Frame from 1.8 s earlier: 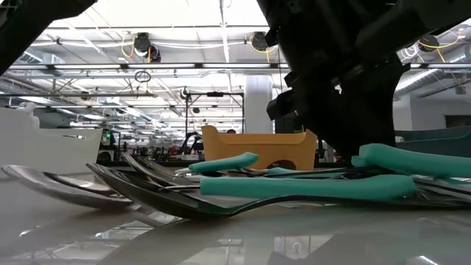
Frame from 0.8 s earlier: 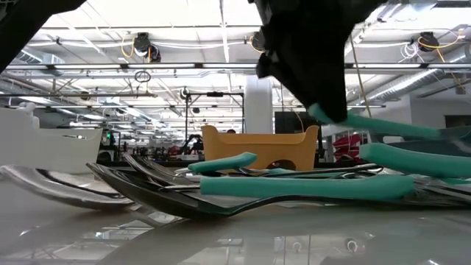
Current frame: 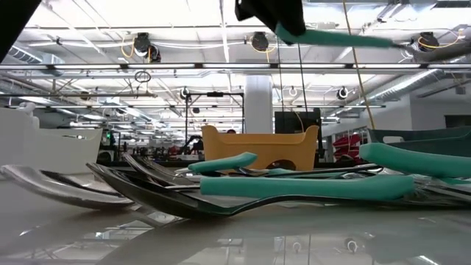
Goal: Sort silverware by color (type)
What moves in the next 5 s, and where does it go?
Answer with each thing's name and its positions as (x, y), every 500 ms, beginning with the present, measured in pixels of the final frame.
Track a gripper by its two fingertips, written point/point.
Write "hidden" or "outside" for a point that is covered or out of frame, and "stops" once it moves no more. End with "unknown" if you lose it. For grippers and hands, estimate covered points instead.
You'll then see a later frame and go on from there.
teal-handled spoon: (374, 42) (322, 16) (313, 5) (314, 2) (297, 23) (273, 56) (266, 85) (264, 118) (268, 123) (266, 125) (261, 131)
robot's left gripper: (294, 40)/(298, 34) (251, 13)/(253, 7) outside outside (228, 15)/(226, 15) (226, 46)/(224, 46) (224, 74)/(221, 74) (227, 105)/(224, 104) (234, 108)/(231, 107) (232, 108)/(229, 107) (238, 107)/(231, 106)

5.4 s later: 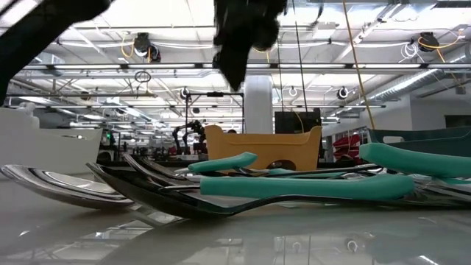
silver metal spoon: (224, 175) (224, 175) (224, 175) (224, 175) (224, 175) (224, 175) (224, 175) (224, 175) (200, 177) stops
robot's left gripper: (235, 91)/(241, 82) (265, 37)/(276, 10) (292, 87)/(294, 70) (285, 154)/(284, 151) (298, 162)/(299, 160) (298, 184)/(303, 188) (297, 201)/(299, 204) (280, 203)/(280, 203) (247, 177)/(247, 177) (214, 163)/(214, 163) (241, 102)/(240, 98)

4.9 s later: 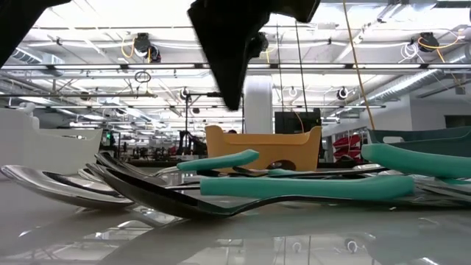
silver metal spoon: (200, 177) (200, 177) (200, 177) (200, 177) (200, 177) (200, 177) (200, 177) (200, 178) (194, 176) (178, 136) (217, 26)
robot's left gripper: (231, 110)/(229, 106) (295, 74)/(308, 63) outside (149, 17)/(148, 3) (166, 62)/(152, 35) (192, 143)/(184, 133) (201, 158)/(193, 155) (195, 197)/(186, 198) (187, 202)/(186, 202) (170, 149)/(169, 149) (234, 5)/(233, 5)

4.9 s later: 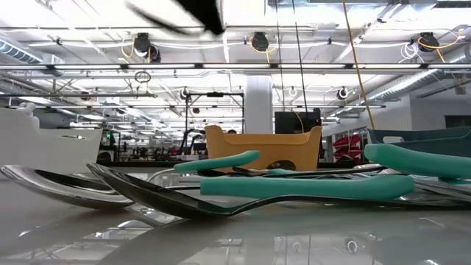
robot's left gripper: (220, 33)/(220, 33) outside outside outside outside outside outside outside outside outside outside

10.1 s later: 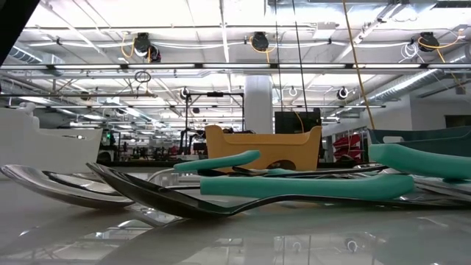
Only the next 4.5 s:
silver metal spoon: hidden hidden hidden hidden hidden hidden (66, 32) (37, 104) (35, 121) (38, 124)
robot's left gripper: outside outside outside outside outside outside (60, 36)/(60, 36) outside outside (2, 122)/(2, 122)

